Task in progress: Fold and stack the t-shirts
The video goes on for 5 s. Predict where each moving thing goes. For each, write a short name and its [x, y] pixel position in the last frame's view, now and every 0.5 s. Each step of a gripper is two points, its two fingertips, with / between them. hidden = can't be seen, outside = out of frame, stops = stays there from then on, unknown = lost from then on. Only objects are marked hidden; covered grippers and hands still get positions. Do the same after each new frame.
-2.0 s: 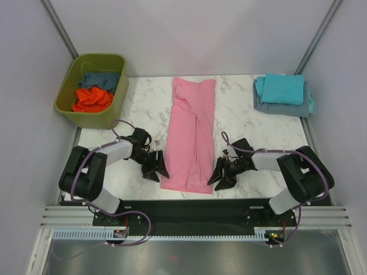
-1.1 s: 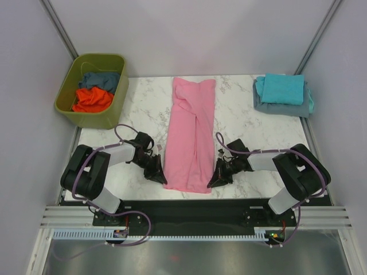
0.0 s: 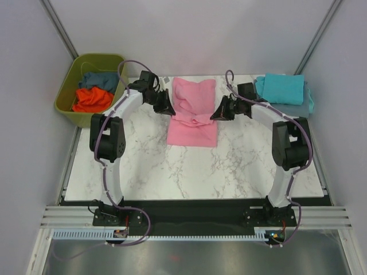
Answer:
robot's left gripper: [175, 114]/[175, 114] [171, 111]/[173, 110] [161, 109]/[171, 108] [164, 131]/[172, 127] [164, 138]/[172, 133] [167, 139]/[170, 137] [170, 141]/[170, 141] [173, 141]/[173, 141] [173, 126]/[173, 126] [174, 110]/[174, 110] [175, 102]/[175, 102]
robot's right gripper: [211, 119]/[211, 119] [208, 113]/[209, 113] [212, 114]/[217, 115] [212, 136]/[217, 139] [210, 138]/[215, 142] [207, 138]/[210, 141] [210, 138]/[210, 138] [215, 138]/[215, 138] [216, 119]/[216, 119] [216, 103]/[216, 103] [212, 96]/[212, 96]

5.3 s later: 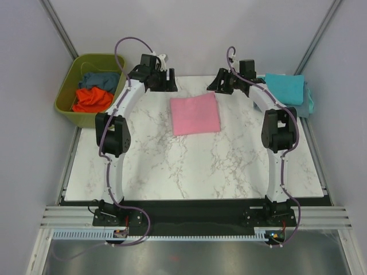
pink t-shirt: [196, 115] [196, 115] [196, 115] [196, 115] [195, 115] [201, 111] [223, 102] [246, 93] [271, 84] [281, 82] [283, 85]
robot's left gripper: [164, 90]/[177, 90] [167, 102]/[179, 102] [173, 112]/[184, 112] [177, 113]/[188, 113] [177, 116]/[188, 117] [172, 110]/[184, 111] [168, 101]/[181, 103] [166, 105]/[179, 108] [167, 105]/[180, 108] [170, 106]/[183, 109] [171, 110]/[183, 114]
robot's right gripper: [208, 89]/[215, 91] [216, 94]/[222, 98] [216, 105]/[220, 110] [214, 108]/[217, 114] [208, 112]/[209, 115] [212, 110]/[212, 110] [234, 95]/[234, 95] [257, 87]/[257, 87] [282, 72]/[282, 72] [294, 74]/[294, 74] [300, 82]/[300, 82]

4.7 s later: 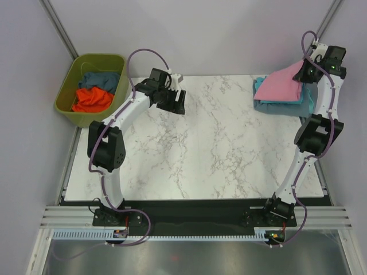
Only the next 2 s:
pink t-shirt: [280, 84] [284, 85] [286, 86] [288, 87] [290, 87]
robot's left gripper: [172, 109]/[184, 113] [172, 111]/[185, 116] [176, 112]/[189, 118] [171, 101]/[185, 107] [146, 79]/[167, 86]
robot's right gripper: [295, 79]/[295, 79] [301, 80]/[301, 80] [299, 81]/[309, 82] [299, 60]/[320, 61] [239, 97]/[258, 96]

